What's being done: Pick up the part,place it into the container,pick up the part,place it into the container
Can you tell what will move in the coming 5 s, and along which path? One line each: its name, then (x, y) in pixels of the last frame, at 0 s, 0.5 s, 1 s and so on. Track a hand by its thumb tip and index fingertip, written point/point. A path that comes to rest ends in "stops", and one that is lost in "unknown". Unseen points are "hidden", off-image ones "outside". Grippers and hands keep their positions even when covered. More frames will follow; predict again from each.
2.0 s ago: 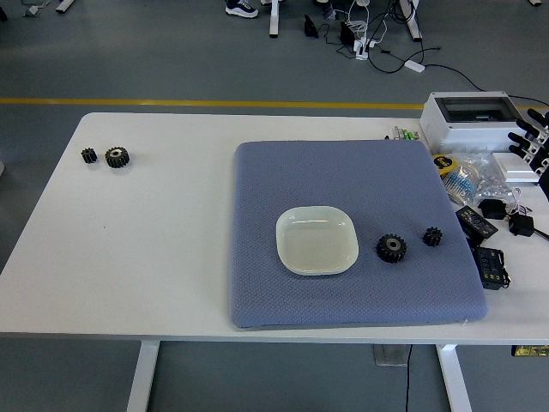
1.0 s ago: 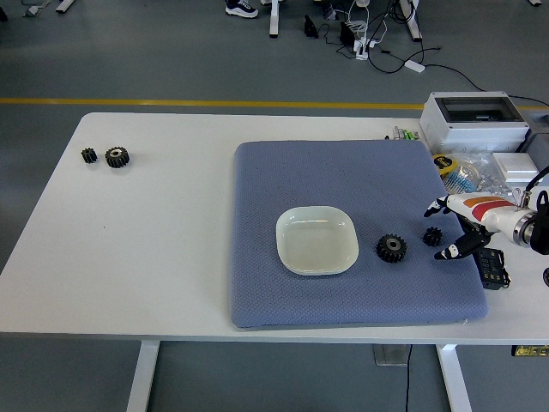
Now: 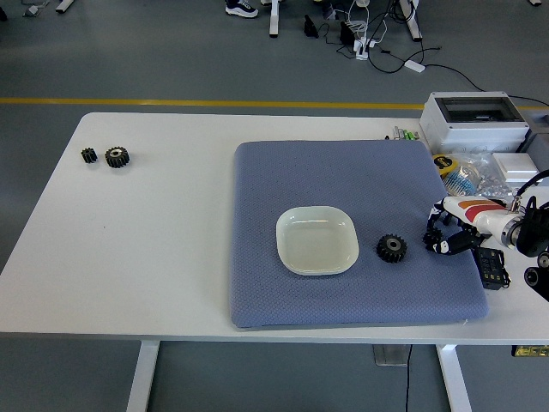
small black gear: (432, 238) (433, 235) (435, 225) (382, 203) (321, 227) (308, 237) (303, 243) stops
white and black robot hand: (431, 248)/(428, 229) (435, 246)/(432, 227) (437, 238)/(435, 217) (384, 215)/(379, 194) (328, 238)/(318, 218) (317, 245)/(307, 223) (329, 241)/(313, 207) (368, 223)/(350, 175) (405, 245)/(386, 198) (402, 263)/(387, 218) (398, 268)/(389, 230)

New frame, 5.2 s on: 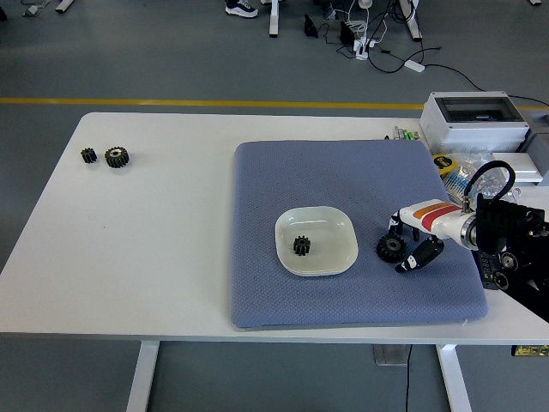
large black gear: (391, 248) (391, 248) (390, 247) (390, 246) (390, 239) (382, 223) (340, 215) (330, 231) (339, 245) stops
white and black robot hand: (396, 270)/(390, 234) (389, 267)/(384, 236) (380, 265)/(378, 237) (382, 258)/(379, 236) (382, 251)/(379, 229) (374, 236)/(371, 214) (332, 229)/(328, 206) (323, 245)/(317, 222) (332, 248)/(312, 213) (333, 215)/(320, 174) (419, 197)/(395, 158)

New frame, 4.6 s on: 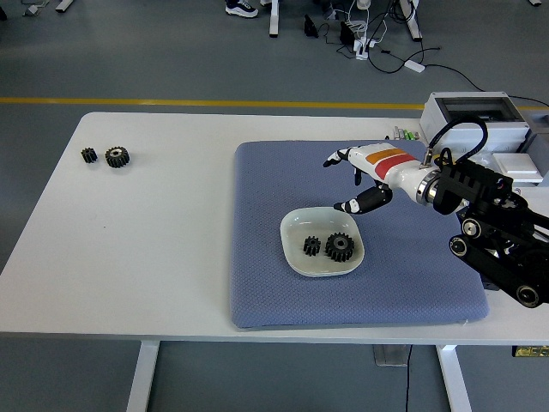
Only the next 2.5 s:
white and black robot hand: (334, 207)/(323, 166) (440, 195)/(413, 156) (530, 191)/(492, 154) (547, 226)/(522, 184) (542, 248)/(511, 205) (538, 246)/(507, 208)

